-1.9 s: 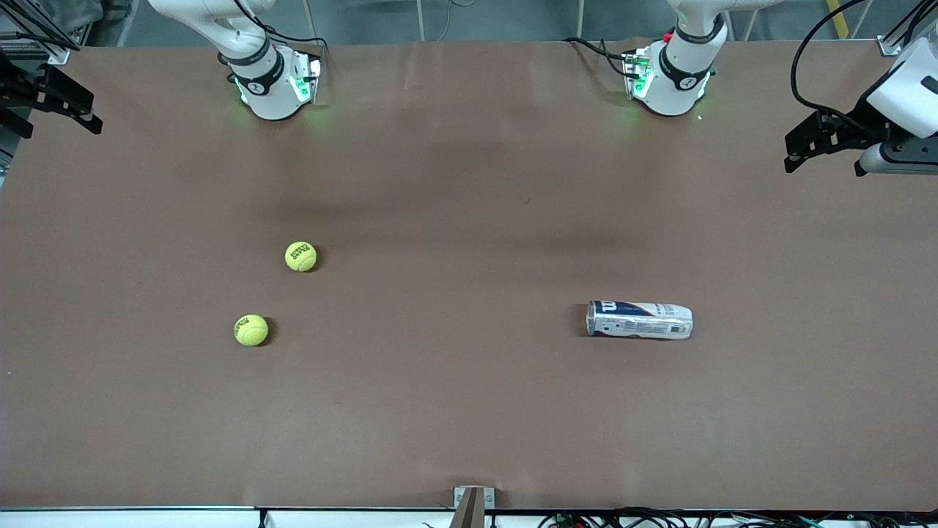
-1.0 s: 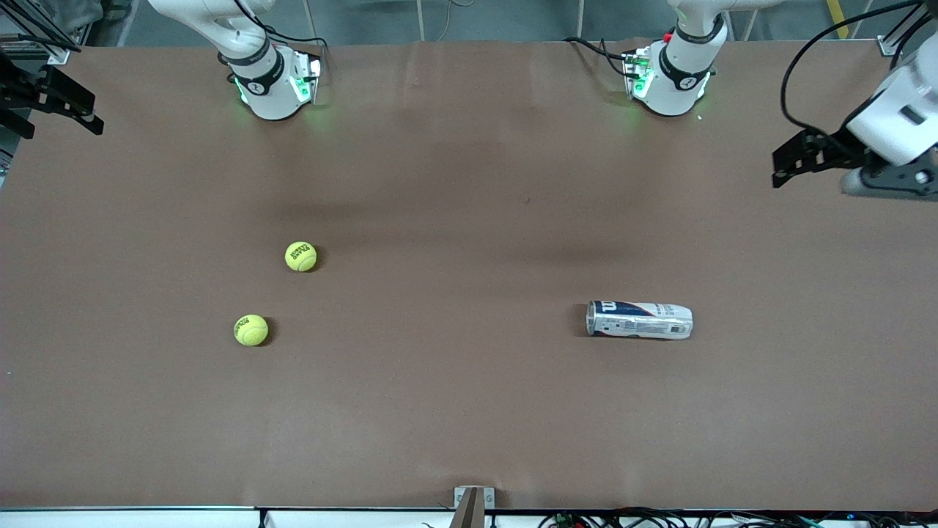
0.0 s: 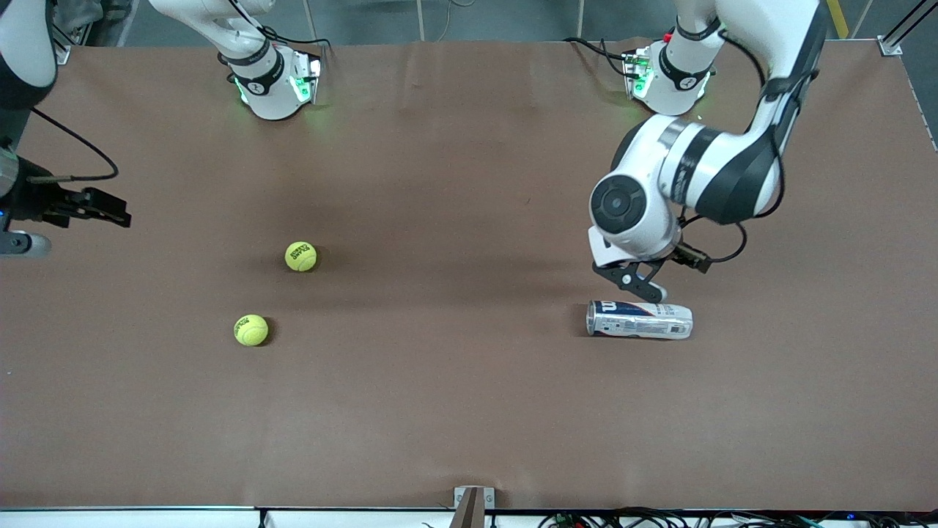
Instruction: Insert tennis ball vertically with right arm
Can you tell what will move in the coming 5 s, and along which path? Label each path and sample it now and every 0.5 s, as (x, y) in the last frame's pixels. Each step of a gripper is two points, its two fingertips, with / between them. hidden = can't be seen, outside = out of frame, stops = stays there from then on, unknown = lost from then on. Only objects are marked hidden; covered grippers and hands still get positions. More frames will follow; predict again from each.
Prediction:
clear tennis ball can: (639, 320) (639, 320) (639, 320) (638, 320) (638, 321) (638, 329) (638, 330) (638, 330) (637, 330) (636, 331) (622, 335)
robot's left gripper: (652, 242)/(696, 262) (649, 262)/(678, 291) (645, 277)/(663, 312) (646, 289)/(657, 325) (646, 299)/(653, 336) (642, 305)/(648, 342) (639, 308)/(643, 344) (639, 312)/(643, 346) (641, 317)/(644, 344) (641, 320)/(644, 343) (627, 325)/(631, 349)
robot's right gripper: (70, 222)/(127, 221) (139, 248)/(185, 256) (200, 259)/(239, 275) (236, 260)/(267, 277) (273, 256)/(303, 274) (281, 250)/(311, 268) (282, 246)/(311, 263) (285, 246)/(312, 262) (289, 250)/(309, 262) stops

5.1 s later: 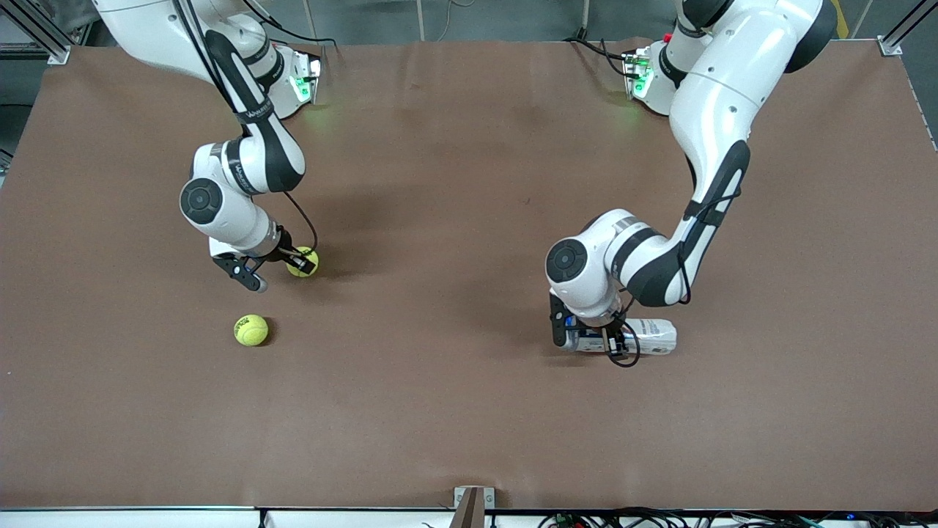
yellow tennis ball: (302, 261) (314, 265) (338, 265) (353, 267) (359, 272) (381, 287) (404, 305) (424, 308) (434, 304) stops
clear tennis ball can: (620, 336) (554, 336) (497, 339) (457, 337) (440, 328) (436, 323) stops
robot's left gripper: (621, 326)/(624, 349) (554, 325)/(560, 350) (492, 333)/(502, 359) (444, 335)/(457, 358) (424, 325)/(439, 347) stops
robot's right gripper: (292, 254)/(310, 267) (304, 257)/(321, 273) (328, 257)/(344, 275) (346, 254)/(359, 275) (353, 257)/(362, 283) (376, 273)/(382, 302) (398, 292)/(405, 321) (420, 295)/(426, 323) (429, 289)/(436, 317) (426, 286)/(435, 321) (421, 284)/(431, 327)

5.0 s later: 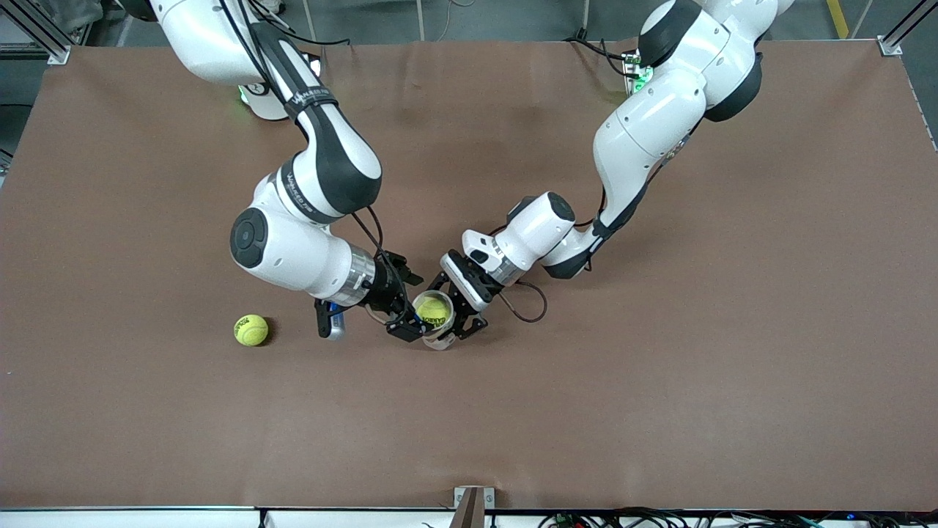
yellow tennis ball: (251, 330) (251, 330) (251, 330) (251, 330) (251, 330) (251, 330) (251, 330) (250, 330) (255, 327) (288, 314) (347, 298)
robot's right gripper: (421, 284)/(431, 327) (345, 303)/(361, 342) (253, 305)/(279, 331) (201, 319)/(233, 335) (218, 330)/(251, 343) (231, 321)/(263, 333) (231, 321)/(263, 332) (233, 323)/(261, 333) (238, 325)/(260, 333) (278, 304)/(299, 319) (334, 287)/(351, 311)

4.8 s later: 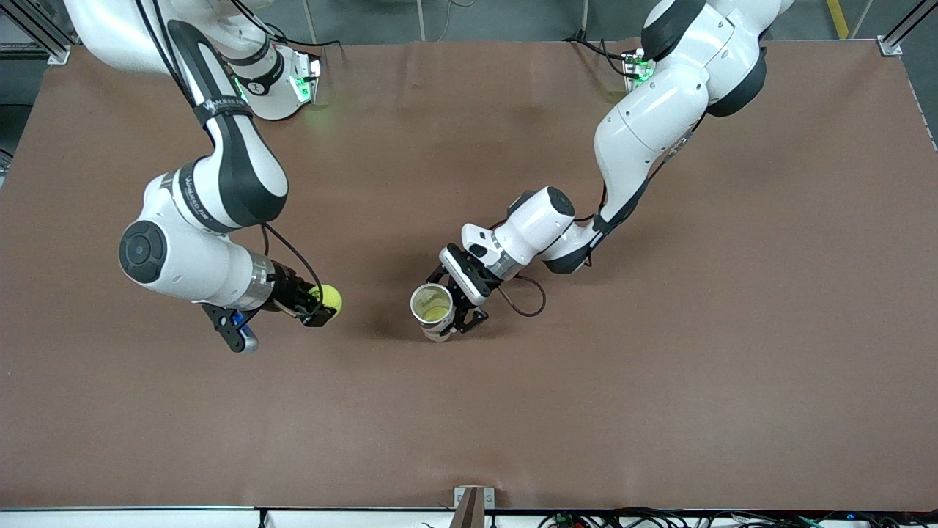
yellow tennis ball: (324, 302) (380, 292) (422, 287) (432, 294) (434, 300) stops
robot's left gripper: (424, 308)/(441, 334) (424, 308)/(441, 334) (424, 308)/(442, 334) (424, 308)/(442, 334) (424, 308)/(442, 334) (424, 308)/(442, 335) (424, 308)/(443, 334) (424, 303)/(447, 336) (429, 296)/(452, 329) (445, 295)/(469, 328) (487, 298)/(513, 331)
robot's right gripper: (314, 291)/(332, 313) (375, 275)/(390, 301) (420, 273)/(432, 301) (426, 278)/(438, 306) (427, 288)/(438, 316) (426, 287)/(438, 319) (423, 283)/(439, 324) (371, 300)/(394, 337) (266, 307)/(301, 331) (172, 290)/(218, 301) (97, 258)/(147, 262)

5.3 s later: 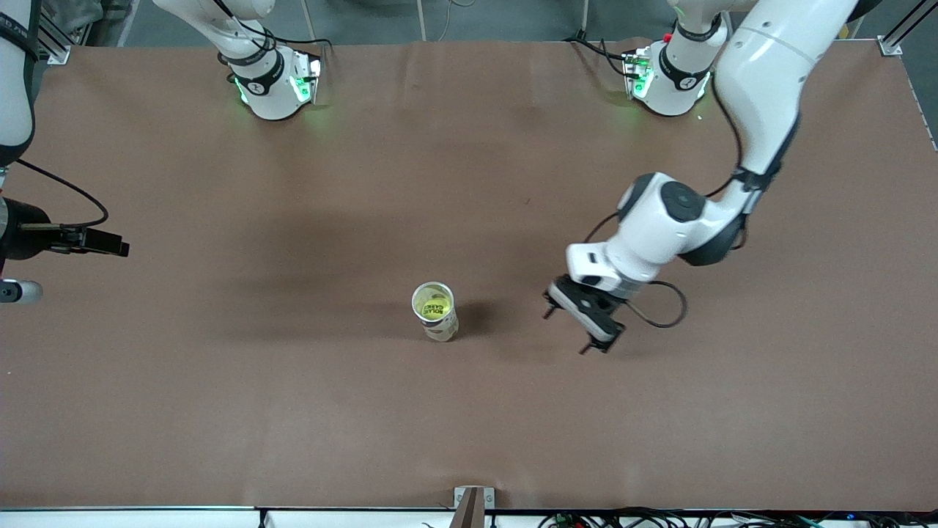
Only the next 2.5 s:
robot's left gripper: (546, 318)/(579, 351) (643, 323)/(689, 355) (735, 286)/(793, 310) (792, 227)/(857, 237) (762, 172)/(827, 175) (767, 170)/(831, 173)
robot's right gripper: (73, 248)/(126, 251) (54, 240)/(111, 242) (63, 227)/(120, 228) (59, 209)/(118, 209) (58, 189)/(117, 190) (51, 167)/(113, 166)

